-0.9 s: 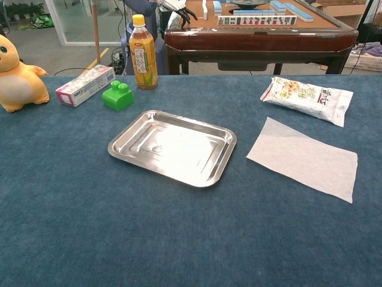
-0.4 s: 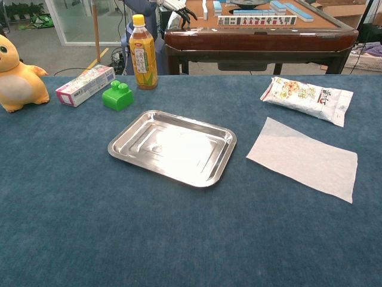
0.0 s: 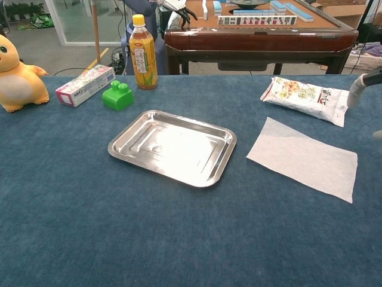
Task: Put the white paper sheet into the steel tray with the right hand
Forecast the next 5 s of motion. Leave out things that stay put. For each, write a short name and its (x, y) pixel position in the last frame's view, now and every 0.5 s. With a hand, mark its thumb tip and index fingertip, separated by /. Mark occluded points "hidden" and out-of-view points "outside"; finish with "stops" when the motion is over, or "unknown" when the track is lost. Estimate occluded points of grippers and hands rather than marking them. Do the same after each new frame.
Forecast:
white paper sheet: (305, 158) (305, 158) (305, 158) (305, 158) (305, 159) (305, 160) (293, 154) (258, 141) (217, 135) (187, 136) (176, 137)
white five-fingered robot hand: (374, 135)/(351, 106) (349, 130)/(329, 106) (314, 123)/(300, 108) (291, 124)/(279, 114) (285, 129)/(272, 119) (284, 131)/(275, 121) (275, 121)/(270, 111) (244, 106)/(241, 96) (206, 98)/(205, 87) (181, 97)/(183, 86) (174, 101)/(178, 90)

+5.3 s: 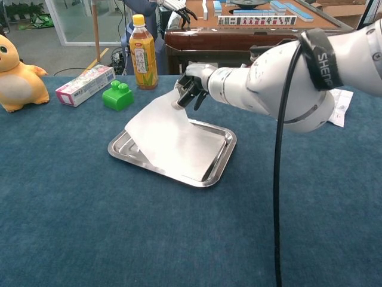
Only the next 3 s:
white five-fingered robot hand: (173, 104)/(176, 93) (169, 111)/(170, 91) (187, 90)/(182, 71) (257, 77)/(246, 54) (316, 76)/(302, 45) outside outside

